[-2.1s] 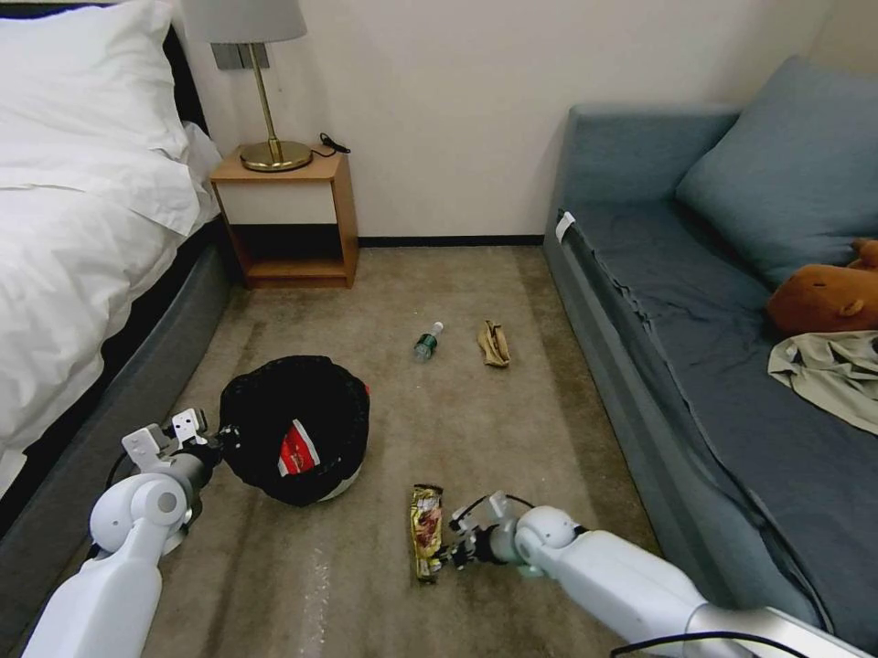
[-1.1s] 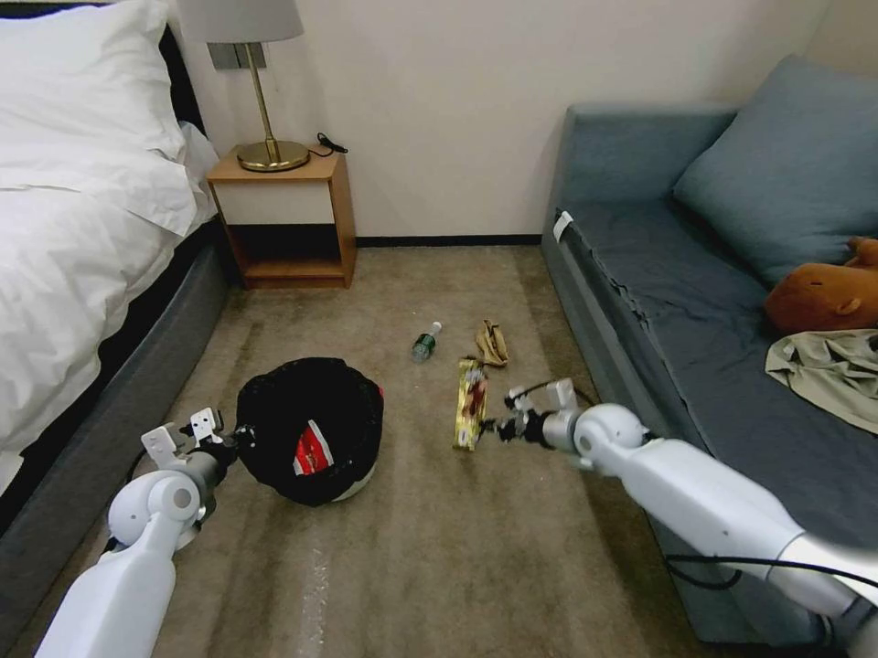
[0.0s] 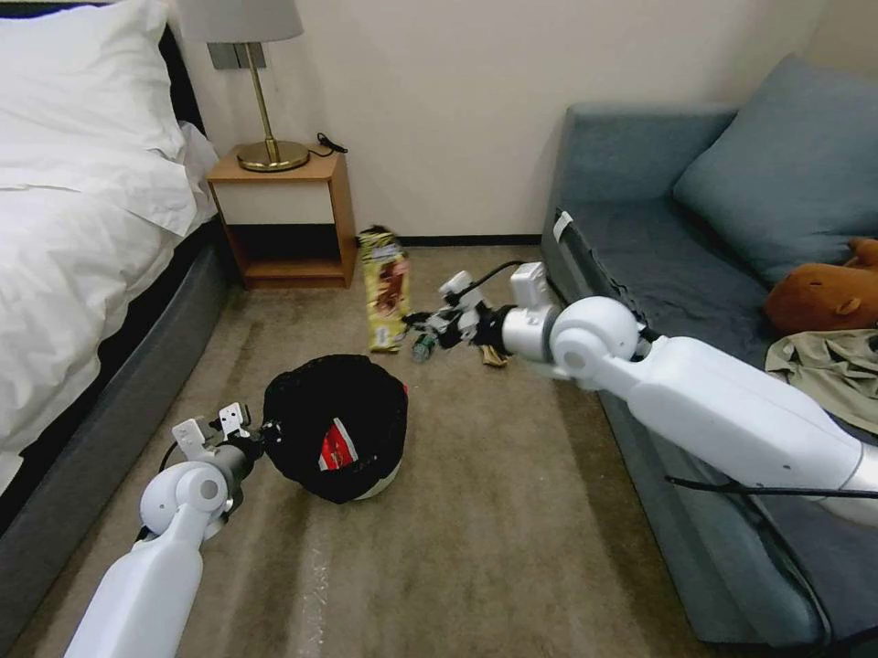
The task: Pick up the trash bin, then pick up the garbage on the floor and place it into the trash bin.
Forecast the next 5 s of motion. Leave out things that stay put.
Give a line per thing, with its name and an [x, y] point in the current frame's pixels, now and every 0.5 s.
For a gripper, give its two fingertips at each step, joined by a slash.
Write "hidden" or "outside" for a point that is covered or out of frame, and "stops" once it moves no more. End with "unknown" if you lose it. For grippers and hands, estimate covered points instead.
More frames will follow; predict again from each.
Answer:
trash bin with black liner: [335, 428] [340, 421] [344, 419] [342, 417] [339, 415] [333, 413] [328, 411] stops
yellow snack wrapper: [386, 289] [333, 340] [328, 366] [338, 422] [342, 430] [339, 426] [335, 425] stops
red and white package: [338, 447] [344, 440] [348, 440] [344, 437] [343, 436] [338, 433] [329, 433] stops
robot's left gripper: [281, 422]/[282, 421] [285, 416]/[286, 415] [289, 415]/[289, 414] [287, 412]/[288, 411] [284, 412]/[285, 412] [276, 408]/[277, 407] [270, 405]/[271, 404] stops
robot's right gripper: [409, 320]/[409, 320] [364, 366]/[364, 366] [359, 389]/[359, 389] [363, 394]/[357, 402] [370, 354]/[344, 387] [432, 256]/[387, 295] [544, 248]/[489, 278] [599, 280]/[538, 299] [623, 303]/[559, 318] [634, 326]/[569, 339] [634, 335]/[569, 348]

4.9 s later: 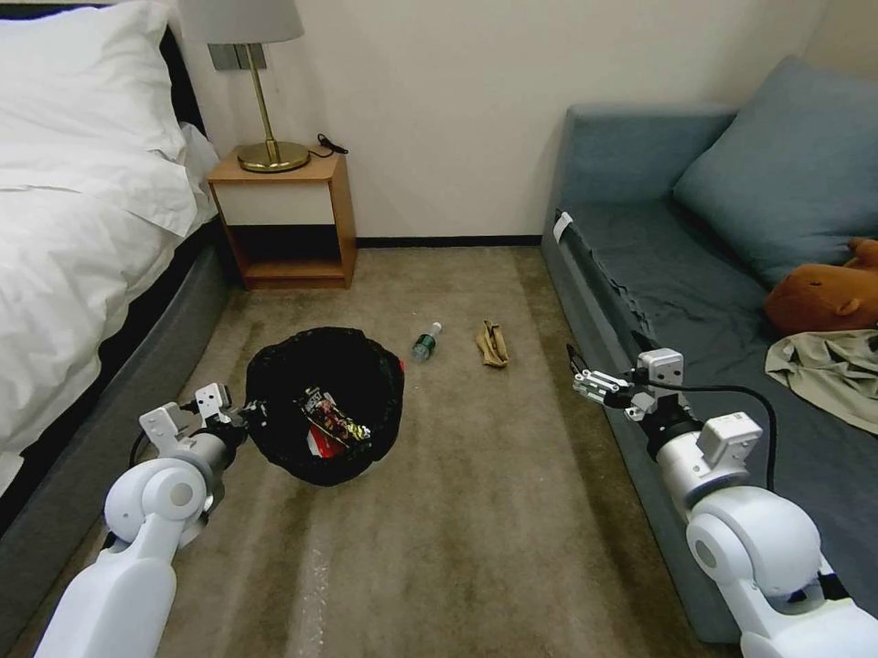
trash bin with black liner: [325, 406] [321, 403] [320, 402] [320, 400] [318, 399] [311, 396] [309, 395] stops
yellow snack wrapper: [335, 419] [331, 417] [329, 414] [331, 413] [331, 413] [324, 408] [322, 408] [321, 407] stops
crumpled brown paper bag: [492, 344] [492, 344] [492, 344] [492, 345] [491, 352] [494, 361] [495, 373] [498, 389] [501, 412] [504, 437] [510, 461]
plastic bottle with green label: [425, 343] [425, 343] [425, 343] [425, 345] [424, 351] [425, 361] [424, 371] [424, 386] [422, 409] [422, 435] [423, 458]
red and white package: [325, 432] [321, 429] [320, 428] [320, 428] [320, 426] [314, 422] stops
robot's left gripper: [266, 399]/[267, 399] [263, 397]/[264, 397] [261, 395]/[262, 394] [261, 394]/[262, 394] [260, 393]/[261, 393] [253, 391]/[254, 390] stops
robot's right gripper: [637, 337]/[571, 350] [635, 342]/[570, 354] [630, 354]/[565, 365] [630, 359]/[565, 372] [630, 363]/[565, 377] [624, 367]/[560, 381] [622, 366]/[559, 381] [621, 367]/[558, 382] [620, 369]/[557, 384] stops

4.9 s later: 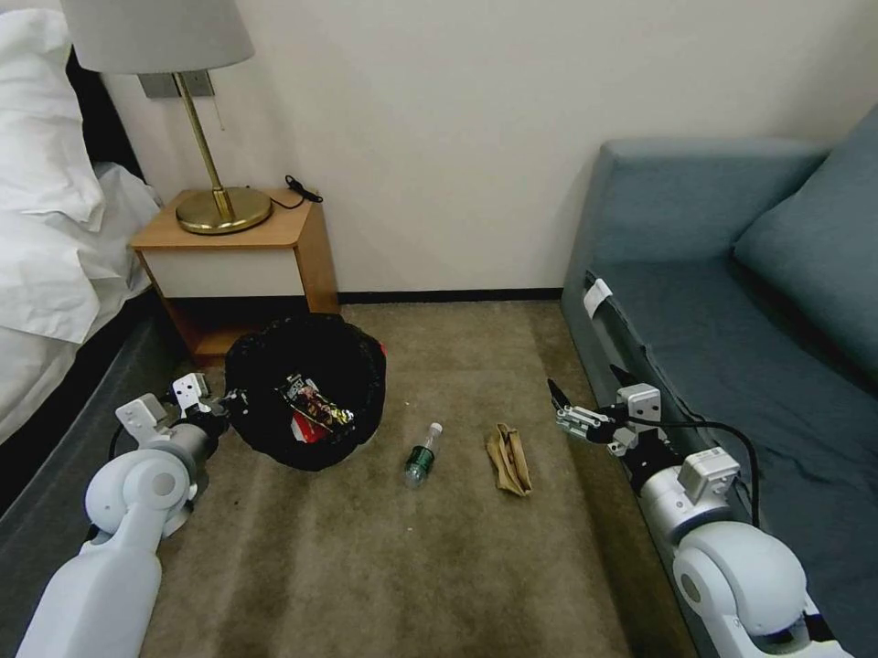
trash bin with black liner: [305, 392] [305, 392] [292, 372] [306, 393] [316, 390] [319, 387] stops
yellow snack wrapper: [317, 403] [317, 403] [303, 384] [314, 404] [326, 401] [330, 397] stops
red and white package: [309, 418] [309, 418] [296, 398] [310, 418] [320, 419] [324, 416] stops
robot's left gripper: [247, 388]/[248, 387] [247, 388]/[248, 388] [236, 372]/[237, 372] [250, 388]/[251, 388] [258, 386]/[260, 386] [261, 383]/[262, 382] stops
robot's right gripper: [615, 371]/[552, 385] [609, 366]/[548, 382] [575, 349]/[522, 367] [532, 384]/[487, 400] [529, 415]/[489, 428] [525, 438]/[490, 451] [535, 459]/[504, 468] [509, 456]/[480, 468] [516, 463]/[489, 476] [507, 464]/[495, 470] [509, 458]/[509, 458]

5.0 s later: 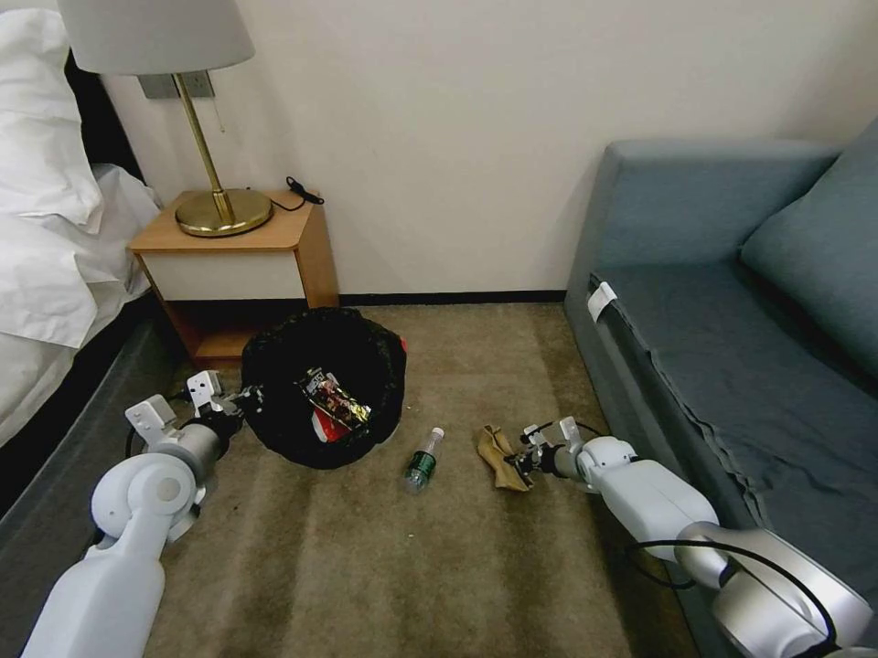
trash bin with black liner: [324, 388] [328, 393] [342, 404] [356, 414] [372, 422] [387, 428] [394, 426] [393, 421] [391, 419] [389, 419] [378, 413]
yellow snack wrapper: [335, 398] [338, 404] [350, 415] [361, 425] [376, 434] [392, 441] [400, 442] [402, 437] [400, 433] [397, 431] [388, 423]
crumpled brown paper bag: [503, 459] [539, 418] [527, 366] [514, 313] [469, 308] [404, 335] [375, 367] [376, 388] [383, 414] [393, 449] [385, 449]
red and white package: [331, 418] [333, 424] [344, 433] [354, 443] [367, 450] [381, 456] [388, 456] [390, 453] [388, 449] [385, 445] [374, 437]
robot's left gripper: [265, 383]/[266, 383] [269, 388]/[270, 387] [279, 398]/[280, 398] [297, 405]/[298, 404] [316, 409]/[317, 409] [331, 412]/[332, 412] [337, 411]/[338, 411] [336, 408]/[337, 407] [333, 406]/[334, 406] [332, 406]/[333, 405] [322, 402]/[323, 402]
robot's right gripper: [509, 458]/[509, 458] [541, 424]/[541, 424] [548, 364]/[547, 364] [532, 310]/[532, 310] [492, 284]/[492, 284] [418, 327]/[418, 327] [383, 372]/[383, 372] [388, 392]/[388, 392] [395, 391]/[389, 398] [409, 380]/[384, 411] [411, 346]/[374, 389]

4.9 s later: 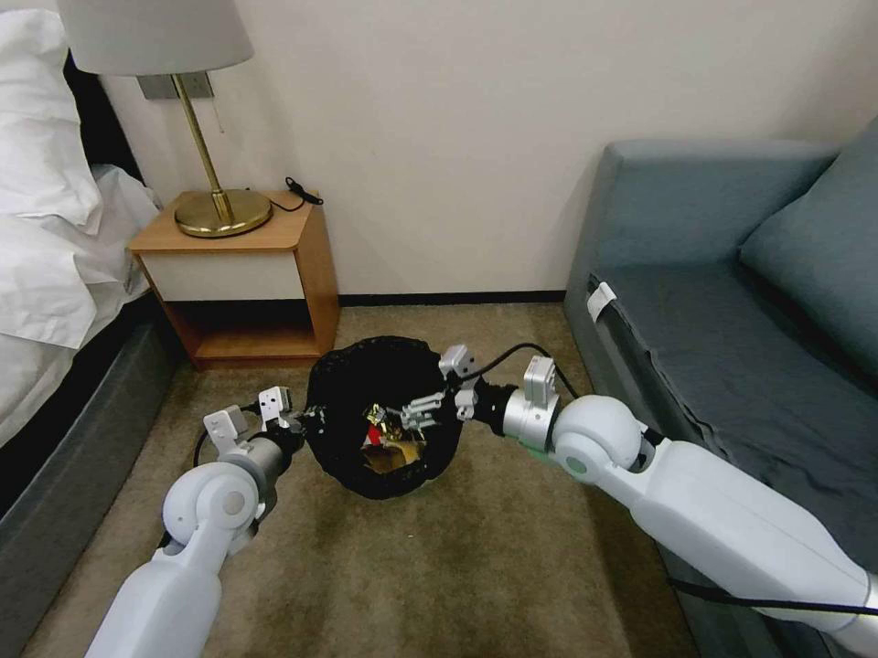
trash bin with black liner: [384, 417] [354, 396] [331, 392] [313, 384] [303, 385] [298, 387] stops
yellow snack wrapper: [394, 428] [366, 404] [343, 400] [327, 391] [316, 393] [310, 393] stops
crumpled brown paper bag: [391, 454] [364, 432] [342, 426] [325, 417] [313, 418] [309, 421] stops
red and white package: [380, 441] [351, 419] [328, 417] [312, 409] [300, 410] [296, 411] stops
robot's left gripper: [327, 405]/[328, 404] [294, 387]/[295, 386] [270, 386]/[272, 385] [256, 374]/[257, 373] [245, 380]/[246, 379] [240, 381]/[241, 381] [239, 382]/[240, 382] [241, 382]/[242, 382] [235, 382]/[236, 381] stops
robot's right gripper: [413, 360]/[378, 403] [420, 295]/[377, 331] [464, 292]/[424, 318] [448, 330]/[411, 356] [431, 380]/[393, 401] [449, 413]/[410, 427] [463, 422]/[422, 426] [450, 438]/[408, 438] [446, 455]/[405, 458] [445, 458]/[404, 461] [452, 464]/[411, 469]

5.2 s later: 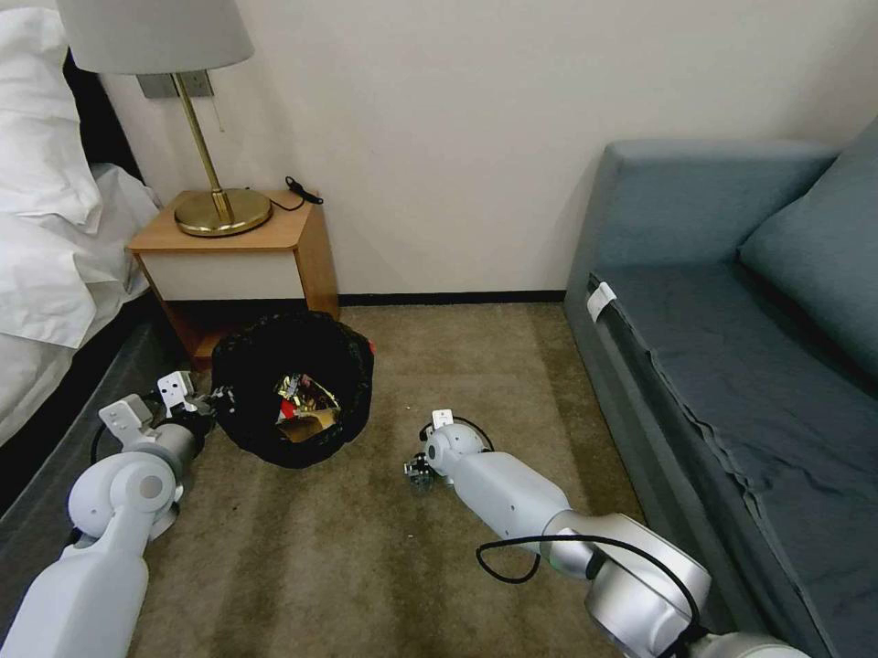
trash bin with black liner: [292, 389] [294, 389] [294, 390] [294, 391] [297, 392] [307, 396] [315, 400] [321, 403] [326, 405] [330, 405] [334, 407]
yellow snack wrapper: [307, 393] [309, 393] [309, 395] [309, 396] [312, 397] [321, 401] [329, 404] [334, 407] [338, 409] [341, 411] [345, 412]
crumpled brown paper bag: [306, 424] [307, 425] [307, 425] [308, 426] [311, 427] [320, 431] [328, 435] [332, 438] [335, 440] [340, 440] [343, 441]
plastic bottle with green label: [424, 462] [424, 462] [424, 462] [426, 460] [438, 446] [466, 393] [481, 340] [486, 272] [446, 251] [375, 281] [327, 322]
red and white package: [294, 413] [294, 413] [295, 414] [295, 415] [298, 416] [307, 419] [314, 422] [319, 425] [323, 427] [327, 427] [331, 429]
robot's left gripper: [234, 384]/[235, 384] [234, 384]/[235, 384] [235, 384]/[236, 384] [234, 386]/[235, 385] [239, 386]/[240, 386] [249, 389]/[250, 388] [257, 393]/[259, 392] [262, 394]/[263, 393] [267, 398]/[268, 398] [272, 397]/[273, 397] [277, 398]/[278, 398]
robot's right gripper: [453, 466]/[412, 471] [449, 466]/[408, 473] [441, 470]/[415, 475] [432, 473]/[425, 475] [446, 459]/[439, 461] [476, 407]/[469, 408] [491, 352]/[483, 353] [500, 282]/[491, 283] [440, 247]/[430, 249] [369, 296]/[359, 301] [339, 349]/[329, 356]

